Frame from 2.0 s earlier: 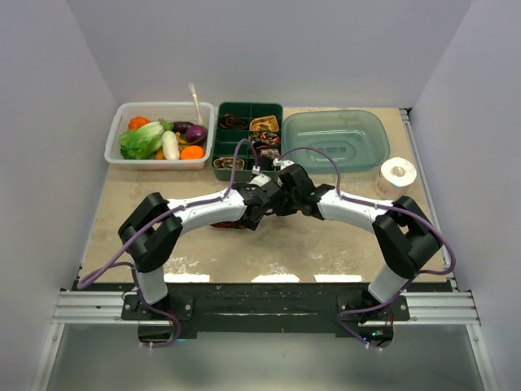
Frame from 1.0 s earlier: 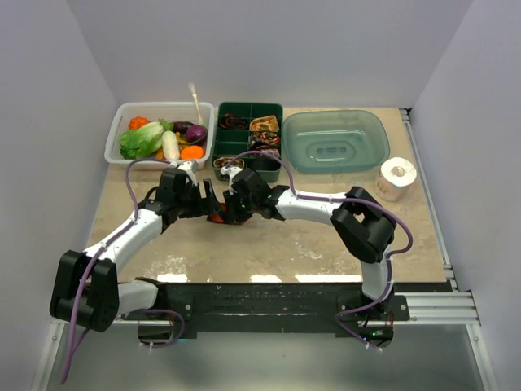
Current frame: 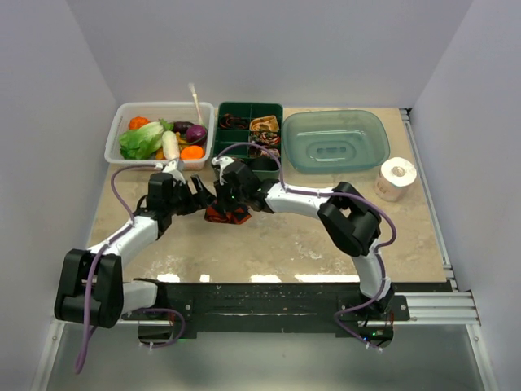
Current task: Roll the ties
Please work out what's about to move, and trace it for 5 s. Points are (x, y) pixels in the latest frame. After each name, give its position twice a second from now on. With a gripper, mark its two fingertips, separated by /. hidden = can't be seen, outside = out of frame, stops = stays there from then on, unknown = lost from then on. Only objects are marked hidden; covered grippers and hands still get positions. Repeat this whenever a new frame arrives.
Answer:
red and navy striped tie: (227, 213) (229, 212) (230, 212) (230, 209) (230, 195) (235, 196) (237, 198) (237, 197) (236, 195) (233, 193) (231, 193)
robot's left gripper: (197, 203)/(215, 197) (209, 214)/(224, 209) (218, 214)/(228, 210) (222, 210)/(229, 208) (224, 191)/(230, 193) (228, 196)/(233, 200) (231, 198)/(234, 204) (233, 196)/(237, 202) (231, 190)/(238, 197) (227, 187)/(237, 193) (217, 171)/(236, 177)
robot's right gripper: (218, 207)/(219, 206) (237, 207)/(238, 206) (236, 208)/(237, 208) (237, 205)/(243, 203) (236, 183)/(251, 173) (237, 192)/(244, 176) (240, 205)/(240, 190) (237, 209)/(237, 199) (236, 203)/(236, 201) (232, 200)/(233, 199) (228, 198)/(228, 197)

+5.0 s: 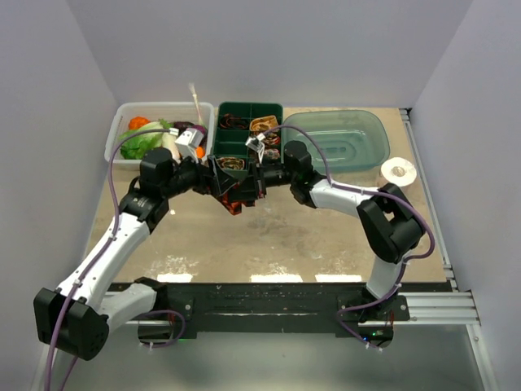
red and navy striped tie: (231, 194) (223, 170) (225, 150) (233, 135) (232, 135) (231, 138) (228, 143) stops
robot's left gripper: (219, 173)/(237, 179) (188, 152)/(214, 151) (170, 155)/(199, 154) (171, 165)/(200, 165) (173, 174)/(202, 175) (171, 177)/(199, 177) stops
robot's right gripper: (229, 199)/(229, 198) (219, 173)/(220, 172) (222, 157)/(224, 156) (234, 141)/(236, 140) (236, 141)/(237, 139) (236, 146)/(237, 144) (234, 152)/(235, 149) (233, 150)/(234, 148) (230, 153)/(236, 139) (226, 152)/(236, 133) (222, 143)/(232, 127)

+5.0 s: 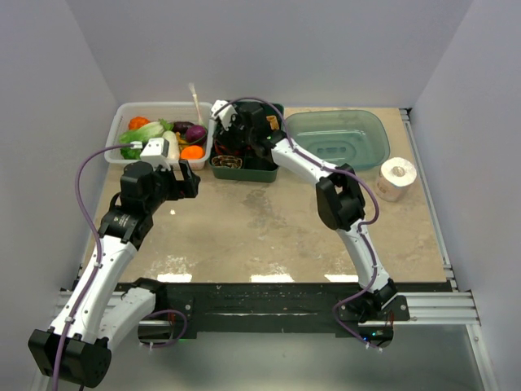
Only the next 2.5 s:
robot's left gripper: (172, 178)/(199, 178) (172, 178)/(199, 178) (172, 178)/(199, 178) (171, 176)/(198, 176) (179, 167)/(204, 168) (181, 163)/(206, 164)
robot's right gripper: (221, 142)/(231, 126) (227, 150)/(228, 147) (223, 152)/(229, 144) (221, 127)/(236, 111) (256, 128)/(283, 112) (269, 129)/(298, 115)

